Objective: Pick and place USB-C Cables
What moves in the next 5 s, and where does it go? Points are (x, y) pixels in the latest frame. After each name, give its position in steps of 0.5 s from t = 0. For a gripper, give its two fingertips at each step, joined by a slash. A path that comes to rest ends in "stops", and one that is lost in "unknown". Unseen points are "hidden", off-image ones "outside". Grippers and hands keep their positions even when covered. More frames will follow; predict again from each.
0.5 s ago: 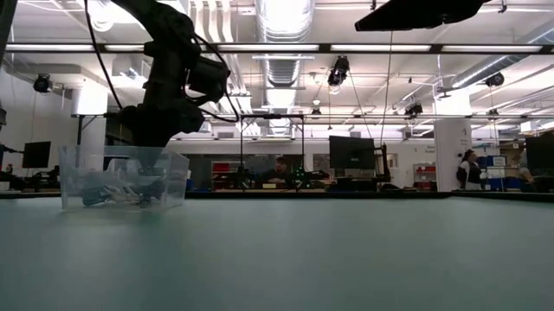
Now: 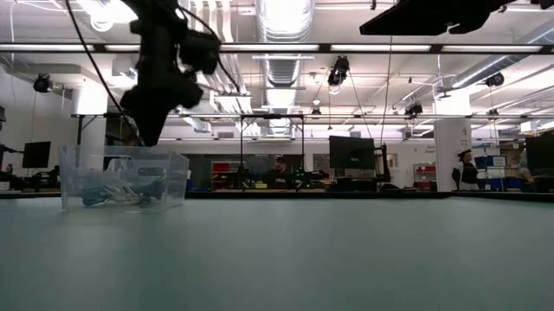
robot's left gripper: (148, 147)/(151, 146) (181, 86)/(182, 84) (158, 90)/(155, 88) (134, 86)/(130, 82) (122, 60)/(117, 56) (122, 71)/(116, 67) (130, 73)/(123, 68) (134, 68)/(128, 64) stops
robot's right gripper: (367, 31)/(365, 31) (372, 38)/(368, 40) (387, 42)/(383, 44) (421, 40)/(415, 43) (436, 44)/(431, 47) (444, 45)/(439, 47) (443, 62)/(438, 64) (442, 74)/(437, 76) stops

